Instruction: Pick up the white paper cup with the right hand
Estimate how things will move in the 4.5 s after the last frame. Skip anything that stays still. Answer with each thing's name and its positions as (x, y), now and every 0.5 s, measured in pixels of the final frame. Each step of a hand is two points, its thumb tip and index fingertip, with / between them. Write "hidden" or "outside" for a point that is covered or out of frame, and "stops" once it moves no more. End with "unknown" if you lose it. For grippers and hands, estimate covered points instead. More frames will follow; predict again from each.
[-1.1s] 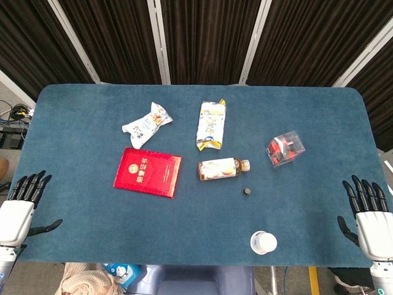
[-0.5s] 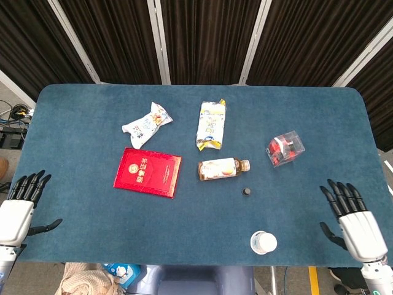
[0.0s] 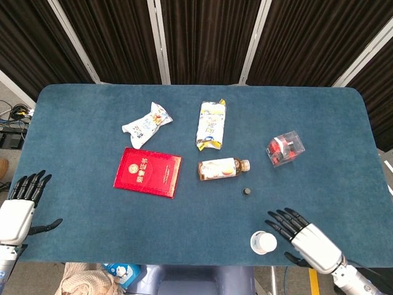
white paper cup: (263, 243) (263, 243) (264, 243) (269, 251) (267, 222) (265, 204) (256, 194) (251, 193) (249, 191) (248, 189)
right robot hand: (285, 253)/(265, 221) (278, 260)/(256, 230) (279, 259)/(258, 232) (275, 259)/(265, 244) (274, 233)/(265, 215) (270, 214)/(263, 197) (260, 204)/(255, 187) (255, 203)/(249, 184) (265, 204)/(258, 177) (294, 208)/(284, 174)

